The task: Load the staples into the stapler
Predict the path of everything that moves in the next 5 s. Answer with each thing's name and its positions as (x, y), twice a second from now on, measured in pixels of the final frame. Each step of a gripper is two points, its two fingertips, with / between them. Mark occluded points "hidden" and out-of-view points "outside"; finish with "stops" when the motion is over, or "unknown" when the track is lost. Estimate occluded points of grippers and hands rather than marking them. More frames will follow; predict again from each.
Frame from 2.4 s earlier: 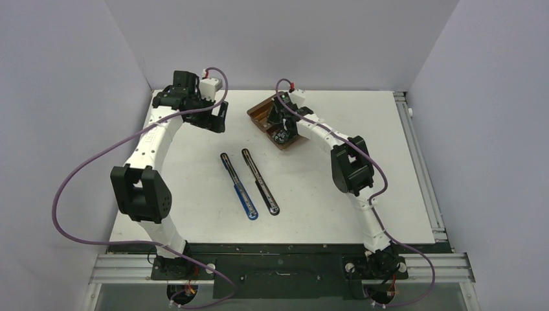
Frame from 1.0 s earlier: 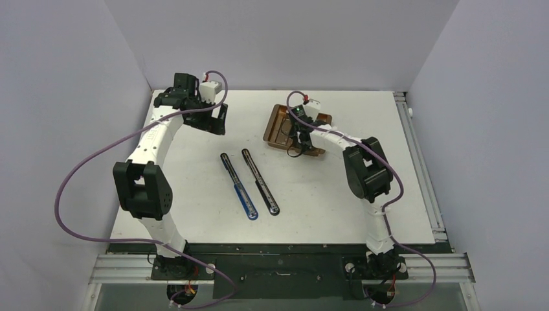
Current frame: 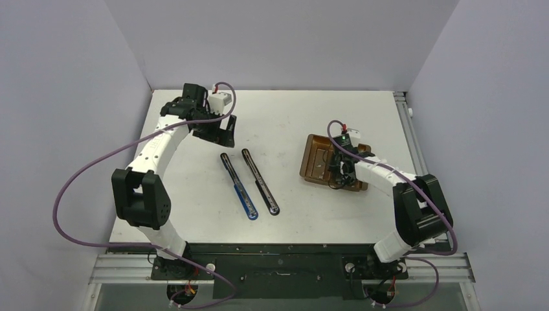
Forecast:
brown two-compartment tray: (335, 162) (341, 166) (345, 168) stops
robot's right gripper: (333, 168)/(338, 169) (340, 173)/(347, 174) (346, 171)/(359, 175) (355, 168)/(369, 174) (358, 169)/(369, 174) (359, 171)/(372, 177) (360, 169)/(366, 172) stops

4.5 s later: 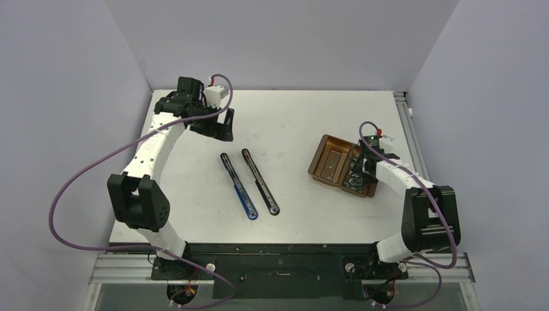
robot's right gripper: (360, 172)/(369, 177) (360, 173)/(366, 176) (362, 171)/(365, 173) (363, 168)/(367, 170) (326, 169)/(330, 170) (300, 193)/(304, 192) (291, 195)/(300, 194) (313, 154)/(326, 156) (351, 165)/(362, 170) (359, 169)/(367, 173) (362, 170)/(370, 173)

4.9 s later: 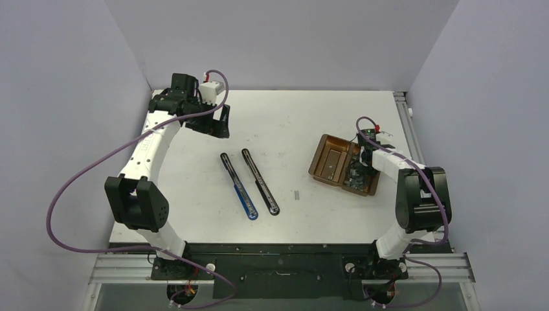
robot's right gripper: (362, 170)/(370, 174) (363, 167)/(367, 169) (363, 169)/(369, 172) (363, 171)/(369, 175) (365, 171)/(368, 173) (366, 163)/(368, 164) (363, 159)/(372, 165) (365, 159)/(375, 164) (366, 160)/(370, 163) stops

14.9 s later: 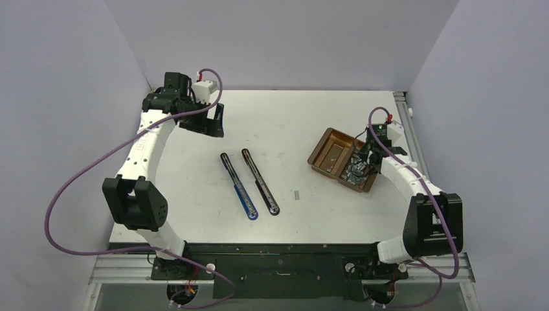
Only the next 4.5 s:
robot's right gripper: (364, 155)/(366, 156) (324, 153)/(326, 154) (290, 166)/(292, 166) (285, 168)/(292, 169) (328, 138)/(342, 144) (353, 158)/(364, 165) (353, 164)/(363, 171) (357, 164)/(365, 170) (359, 165)/(363, 168) (361, 163)/(363, 165)

